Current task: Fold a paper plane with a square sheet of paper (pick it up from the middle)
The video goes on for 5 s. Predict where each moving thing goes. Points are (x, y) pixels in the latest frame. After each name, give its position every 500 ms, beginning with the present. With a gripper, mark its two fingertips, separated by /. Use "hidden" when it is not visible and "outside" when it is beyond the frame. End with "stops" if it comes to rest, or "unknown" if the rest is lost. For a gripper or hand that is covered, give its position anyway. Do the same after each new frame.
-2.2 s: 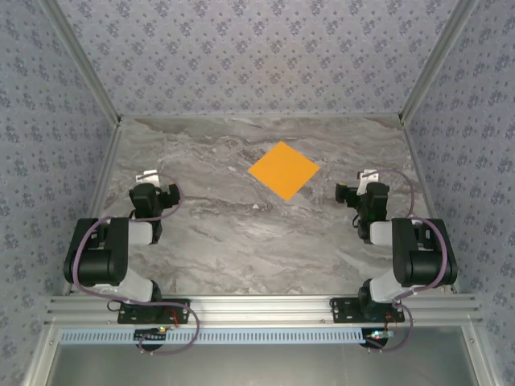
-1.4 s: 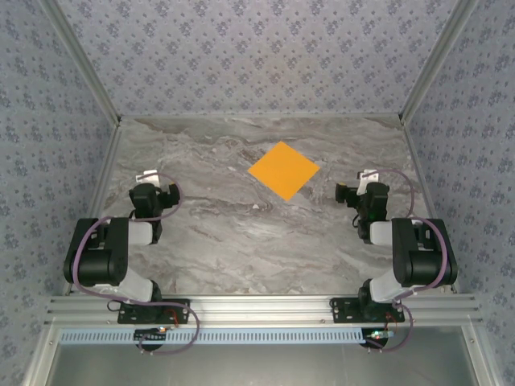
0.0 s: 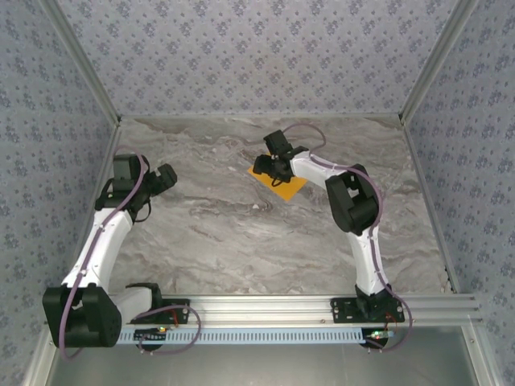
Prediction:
orange square paper sheet: (283, 171) (282, 197) (283, 211) (283, 223) (284, 227) (282, 227) (262, 219) (259, 218) (263, 221) stops
robot's left gripper: (143, 188)/(168, 174) (145, 189)/(170, 175) (148, 190)/(173, 176) (149, 193)/(174, 179) (149, 193)/(174, 179) (150, 193)/(175, 179) (190, 207)/(210, 193) (217, 217)/(235, 205) (228, 217)/(243, 209) (225, 216)/(240, 209) (214, 209)/(228, 200)
robot's right gripper: (258, 170)/(277, 175) (261, 202)/(280, 203) (271, 224)/(299, 226) (270, 218)/(297, 222) (272, 223)/(297, 227) (280, 224)/(295, 226) (250, 210)/(255, 213) (264, 219)/(275, 222) stops

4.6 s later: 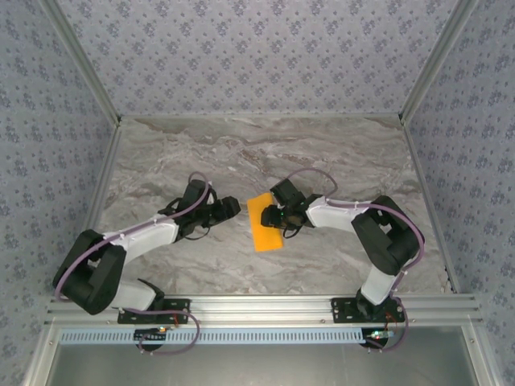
robot's left gripper: (222, 215)/(237, 207) (214, 209)/(228, 200) (223, 214)/(235, 206) (242, 210)/(248, 207) (255, 215)/(255, 215) stops
robot's right gripper: (266, 222)/(278, 224) (265, 224)/(278, 225) (266, 224)/(279, 226) (266, 224)/(279, 226) (266, 225)/(279, 226) (265, 221)/(278, 223) (273, 217)/(275, 217) (265, 218)/(265, 218) (271, 220)/(271, 220) (282, 223)/(282, 223) (265, 223)/(265, 223)

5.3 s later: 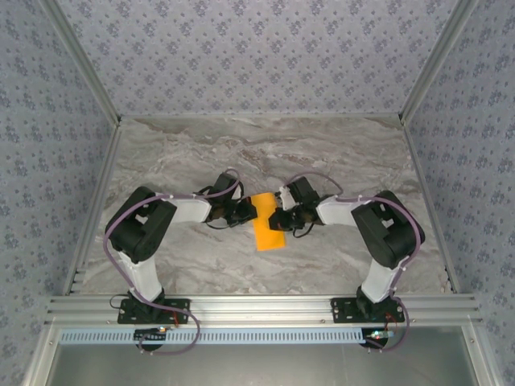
robot's right gripper: (269, 227)/(269, 227) (288, 240)/(288, 240) (267, 228)/(267, 228) (277, 242)/(277, 242) (275, 218)/(275, 218) (266, 208)/(266, 208) (282, 197)/(282, 197) (268, 197)/(268, 197) (279, 191)/(279, 191) (273, 224)/(273, 224) (275, 233)/(275, 233)

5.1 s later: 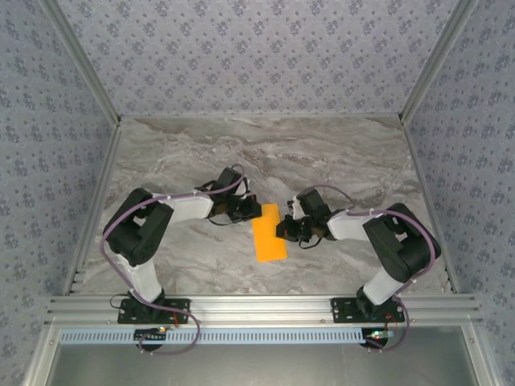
robot's left gripper: (261, 215)/(261, 215) (279, 216)/(280, 216) (279, 219)/(279, 219) (277, 221)/(277, 220) (277, 221)/(277, 221) (276, 221)/(276, 221) (276, 221)/(276, 221) (276, 221)/(277, 220) (276, 219)/(277, 219) (283, 222)/(284, 222) (282, 227)/(283, 227)
robot's right gripper: (275, 235)/(275, 235) (279, 235)/(279, 235) (280, 240)/(280, 240) (280, 240)/(280, 240) (275, 238)/(275, 238) (288, 256)/(288, 256) (276, 236)/(276, 236) (284, 251)/(284, 251) (284, 243)/(284, 243) stops

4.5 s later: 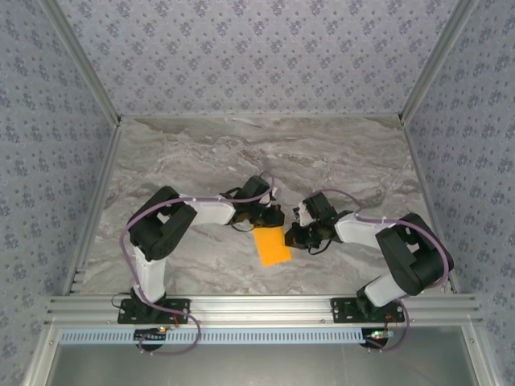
orange square paper sheet: (270, 236) (270, 236) (270, 235) (269, 235) (269, 236) (269, 236) (264, 236) (257, 237) (257, 235) (258, 229) (258, 227)
robot's left gripper: (284, 223)/(284, 223) (282, 227)/(283, 227) (273, 214)/(273, 214) (260, 198)/(260, 198) (282, 210)/(282, 210) (279, 214)/(280, 214) (256, 191)/(256, 191) (234, 191)/(238, 190) (207, 219)/(227, 210) (192, 229)/(215, 216) (184, 231)/(207, 216)
robot's right gripper: (285, 244)/(285, 244) (286, 245)/(286, 245) (286, 243)/(286, 243) (286, 243)/(286, 243) (286, 244)/(286, 244) (286, 244)/(286, 244) (282, 246)/(282, 246) (261, 240)/(261, 240) (261, 226)/(265, 226) (253, 223)/(264, 221) (242, 250)/(262, 240)

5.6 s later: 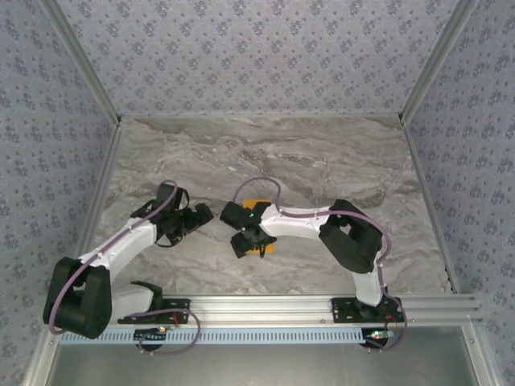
robot's left gripper: (186, 233)/(208, 218) (194, 233)/(214, 218) (196, 234)/(217, 219) (197, 235)/(218, 220) (199, 235)/(220, 221) (199, 235)/(220, 221) (199, 235)/(220, 221) (204, 235)/(225, 222) (204, 235)/(225, 221) (210, 231)/(230, 218) (210, 230)/(230, 218)

